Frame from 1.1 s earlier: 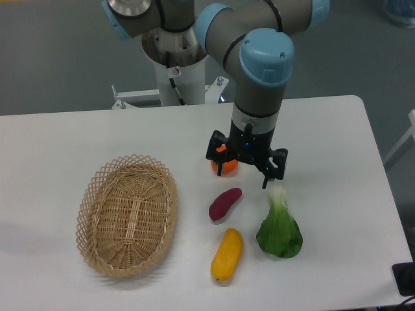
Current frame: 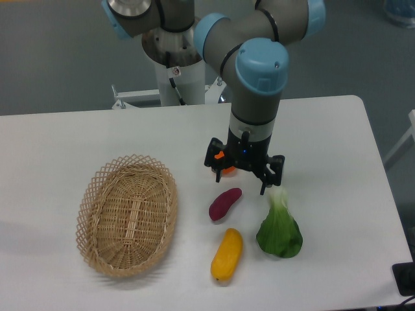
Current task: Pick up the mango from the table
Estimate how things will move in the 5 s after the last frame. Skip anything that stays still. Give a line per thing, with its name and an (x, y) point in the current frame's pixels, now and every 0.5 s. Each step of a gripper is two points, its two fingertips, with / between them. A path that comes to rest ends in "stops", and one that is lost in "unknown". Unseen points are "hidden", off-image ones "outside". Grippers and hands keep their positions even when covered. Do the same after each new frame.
yellow mango: (227, 255) (227, 255) (227, 255) (227, 255) (227, 255) (227, 255) (225, 255) (226, 254) (229, 252) (241, 237) (254, 213)
gripper: (262, 190)/(221, 178) (248, 207)/(210, 196) (247, 236)/(209, 225) (248, 249)/(211, 239) (242, 256)/(207, 245) (242, 260)/(207, 249) (239, 260)/(212, 251) (236, 258)/(214, 251) (238, 258)/(217, 251) (252, 244)/(230, 239) (265, 211)/(242, 205)

